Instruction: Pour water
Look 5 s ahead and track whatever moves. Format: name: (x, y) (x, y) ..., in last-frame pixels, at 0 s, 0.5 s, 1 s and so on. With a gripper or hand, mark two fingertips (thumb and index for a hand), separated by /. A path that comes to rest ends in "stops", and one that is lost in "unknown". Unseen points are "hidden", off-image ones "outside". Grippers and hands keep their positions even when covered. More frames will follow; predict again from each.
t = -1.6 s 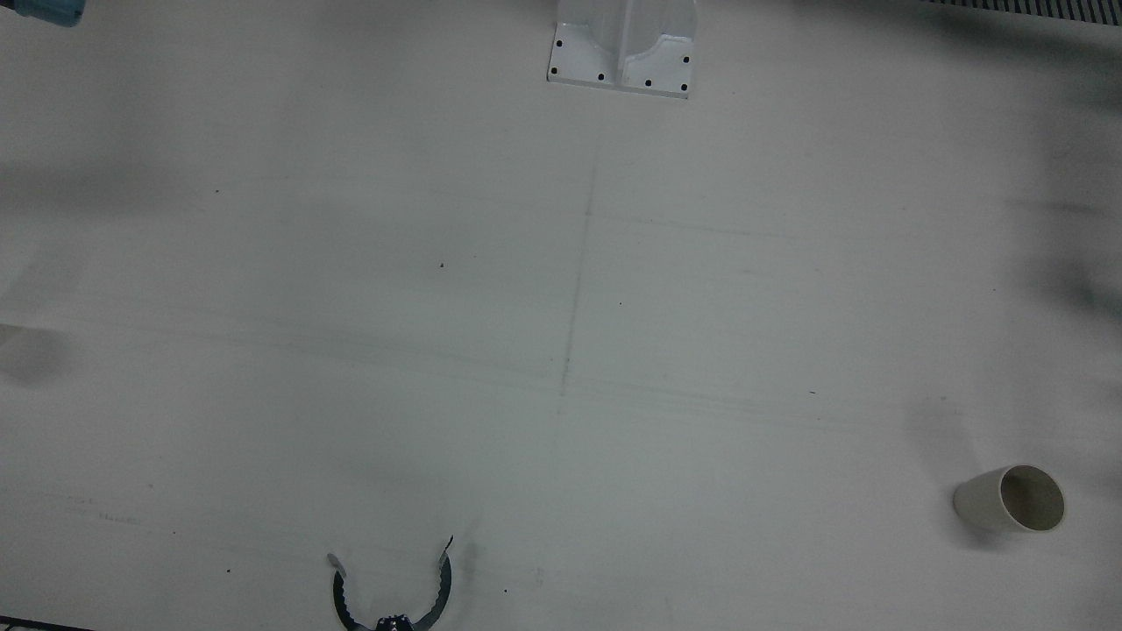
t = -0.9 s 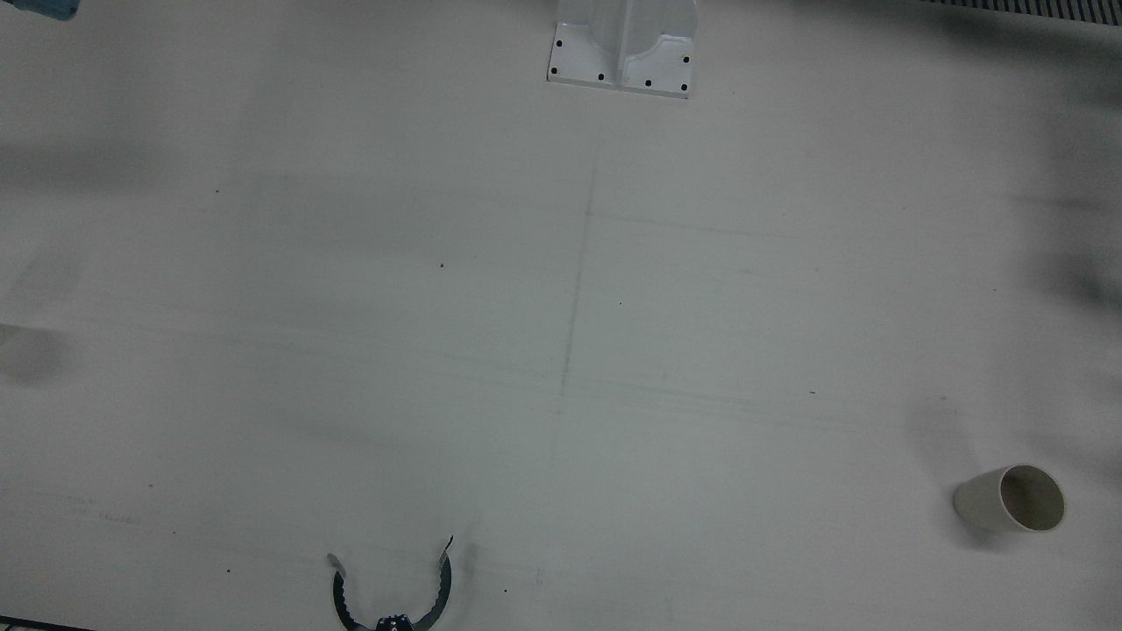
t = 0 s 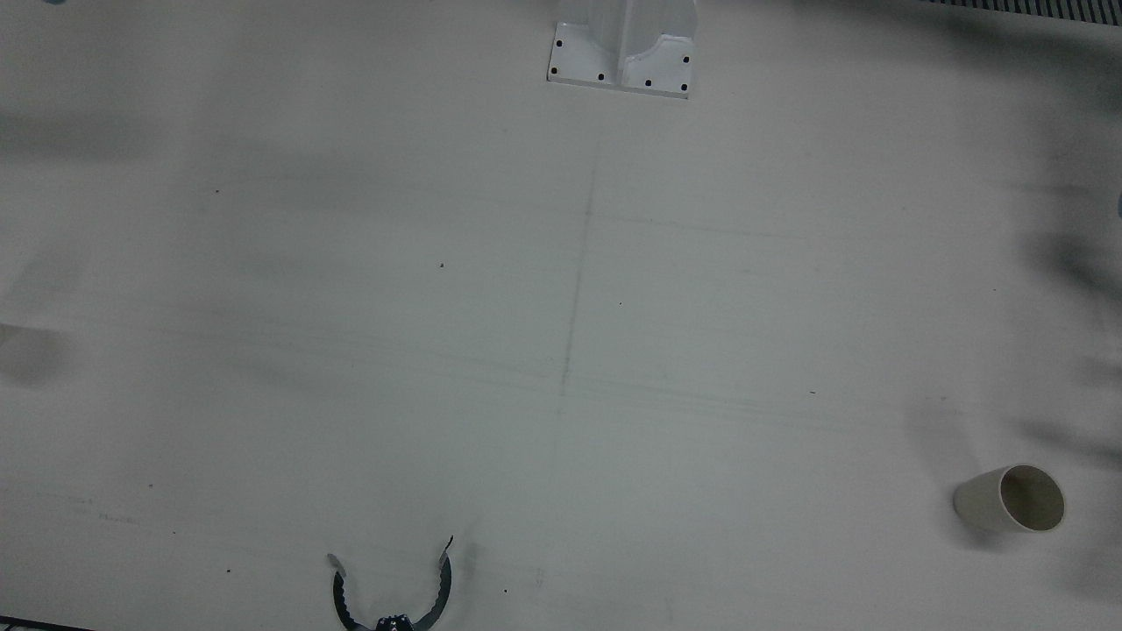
beige plastic cup: (1010, 501) (1010, 501) (1010, 501) (1010, 501) (1003, 496) (997, 491) (987, 496) stops
right robot hand: outside outside outside (1066, 401)/(1099, 575) (1016, 402)/(1043, 572) (965, 403)/(986, 568) (946, 413)/(968, 570) (938, 444)/(963, 585) (939, 452)/(967, 565) (940, 461)/(971, 545) (942, 470)/(975, 526)

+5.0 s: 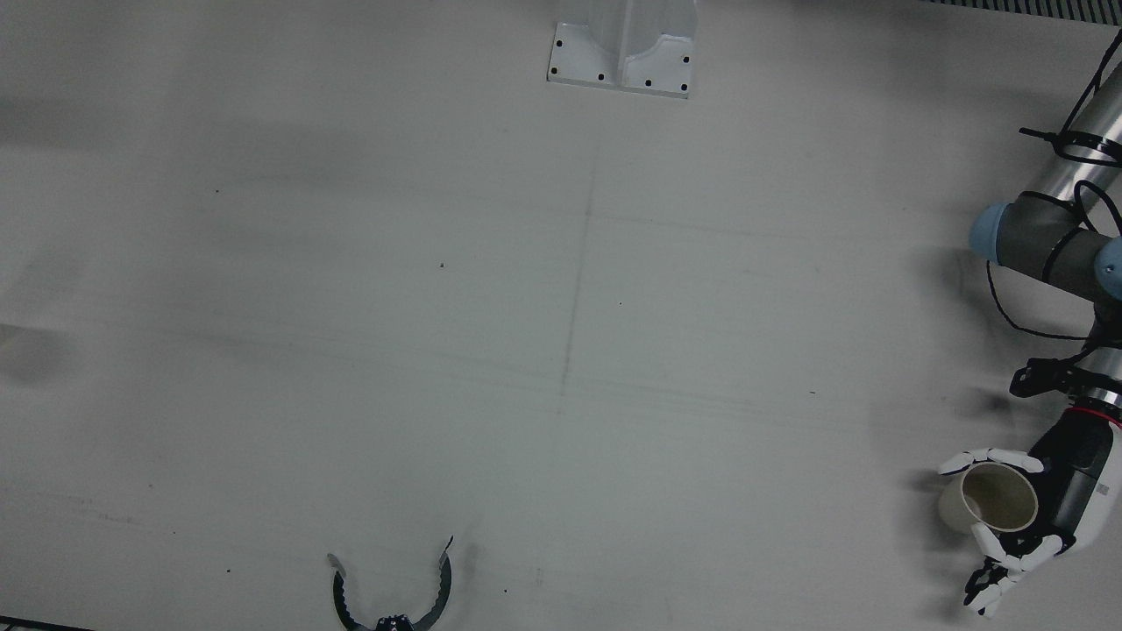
beige plastic cup: (987, 500) (1001, 492) (1012, 484) (1006, 471) (1004, 464) (1007, 463) stops
black two-finger gripper: (330, 556)/(452, 536) (329, 576)/(453, 584) (328, 594)/(454, 626) outside outside outside outside outside outside outside outside
right robot hand: (941, 470)/(975, 526) (954, 462)/(991, 519) (963, 454)/(1004, 512) (956, 440)/(998, 500) (953, 432)/(997, 493) (956, 430)/(1000, 492) stops

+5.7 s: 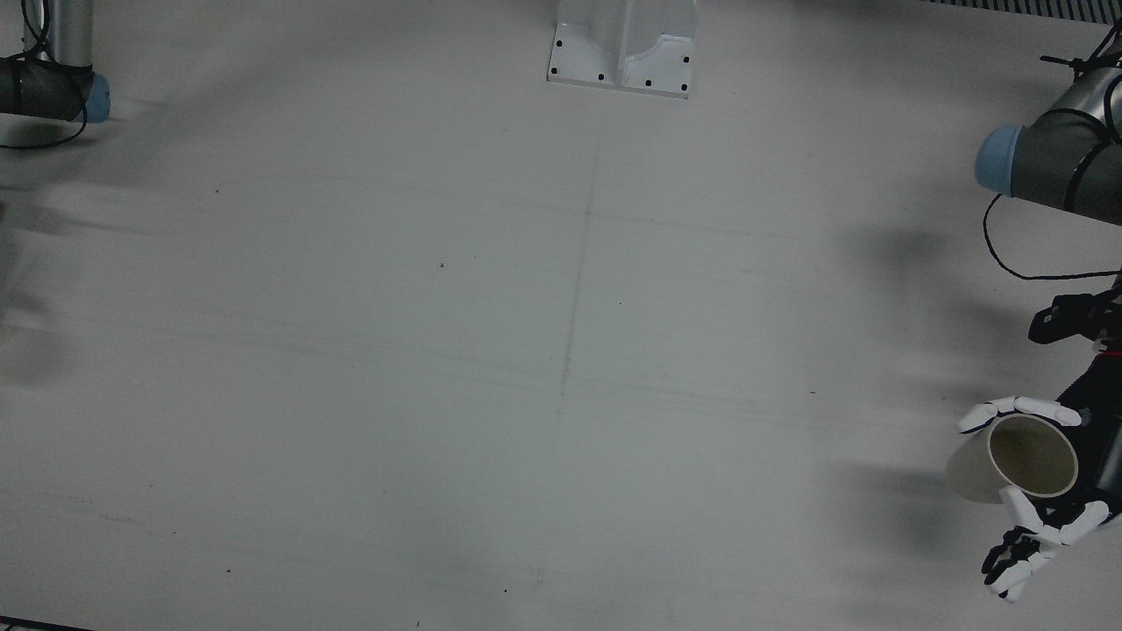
beige plastic cup: (1013, 459) (1031, 456) (1031, 456) (1031, 456) (1028, 454) (990, 444) (944, 432) (898, 422) (853, 413) (808, 404) (755, 390)
white spouted pitcher: hidden hidden hidden hidden hidden hidden hidden hidden hidden (3, 263) (37, 249)
left robot hand: outside outside outside outside outside outside outside outside outside (7, 233)/(32, 261) (46, 217)/(80, 261)
right robot hand: (961, 428)/(1008, 489) (978, 424)/(1027, 487) (978, 424)/(1027, 486) (978, 424)/(1027, 486) (975, 423)/(1024, 484) (938, 413)/(982, 473) (894, 400)/(932, 459) (851, 390)/(882, 447) (810, 381)/(832, 438) (769, 372)/(782, 428) (719, 357)/(726, 412)

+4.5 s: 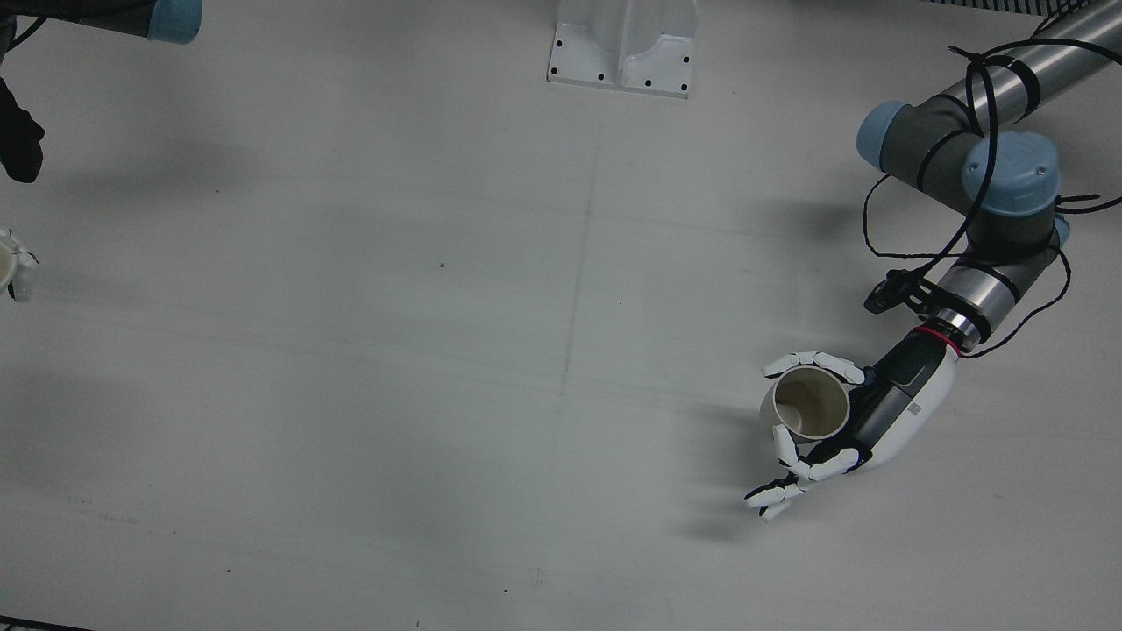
beige plastic cup: (805, 403) (752, 389) (699, 374) (646, 360) (563, 337) (513, 325) (488, 321) (483, 317) (478, 313) (474, 309) (479, 298)
white spouted pitcher: (3, 263) (39, 248) (75, 234) (111, 219) (182, 217) (253, 220) (323, 228) (349, 246) (374, 264) (398, 283) (321, 265)
left robot hand: (7, 233)/(32, 261) (49, 216)/(83, 261) (91, 198)/(135, 260) (132, 181)/(187, 259) (200, 174)/(245, 261) (268, 177)/(306, 264) (336, 185)/(367, 270) (365, 206)/(385, 288) (392, 228)/(401, 307) (419, 249)/(416, 327) (336, 229)/(354, 329)
right robot hand: (766, 372)/(778, 428) (716, 357)/(723, 411) (666, 341)/(667, 394) (616, 326)/(611, 377) (557, 295)/(524, 351) (518, 280)/(473, 338) (494, 277)/(448, 335) (488, 273)/(442, 331) (484, 269)/(437, 327) (479, 265)/(432, 323) (486, 252)/(435, 311)

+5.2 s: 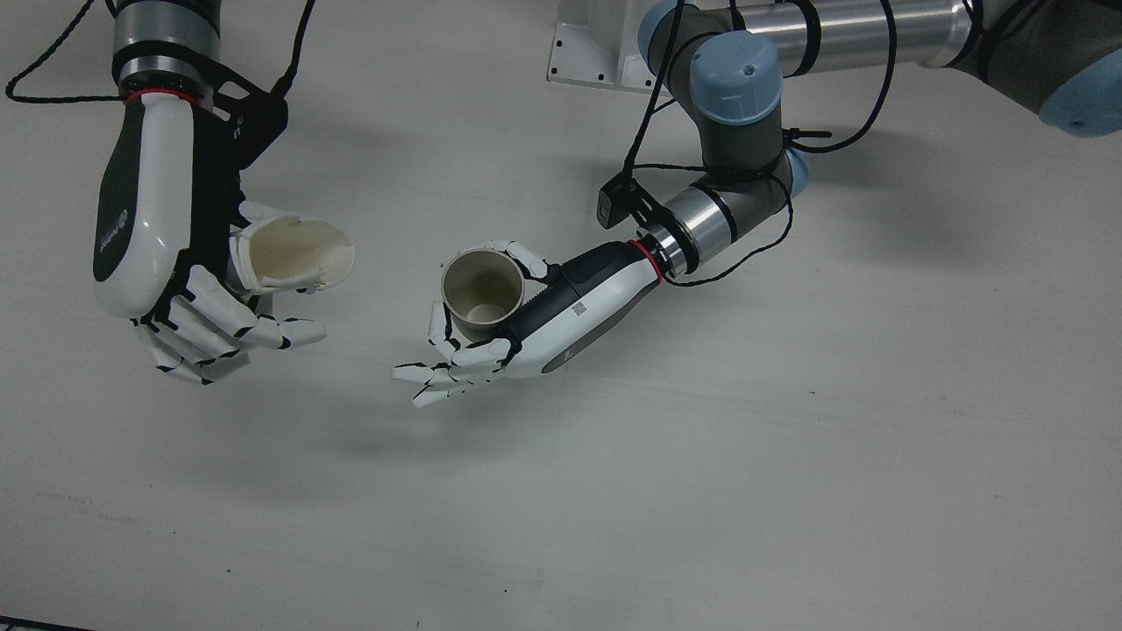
beige plastic cup: (482, 293) (597, 336) (712, 379) (827, 421) (919, 427) (1010, 432) (1038, 454) (1051, 472) (1057, 482) (1058, 490) (1052, 493)
right robot hand: (489, 245)/(437, 305) (582, 287)/(554, 351) (676, 329)/(672, 397) (769, 371)/(790, 442) (861, 379)/(892, 449) (952, 387)/(993, 455) (985, 413)/(1025, 477) (1002, 436)/(1038, 494) (1010, 451)/(1042, 505) (1012, 462)/(1042, 512) (1005, 463)/(1031, 516)

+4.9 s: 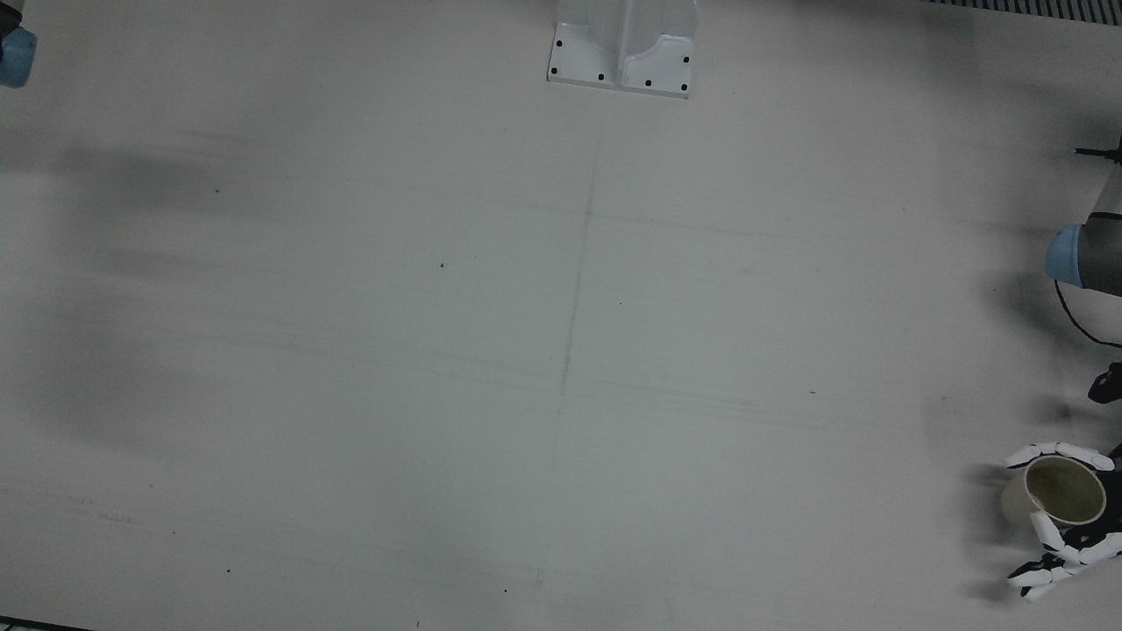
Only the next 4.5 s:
right robot hand: (1006, 463)/(1036, 514) (1000, 462)/(1016, 522) (995, 461)/(996, 530) (1006, 446)/(1012, 557) (1020, 429)/(1033, 586) outside outside outside outside outside

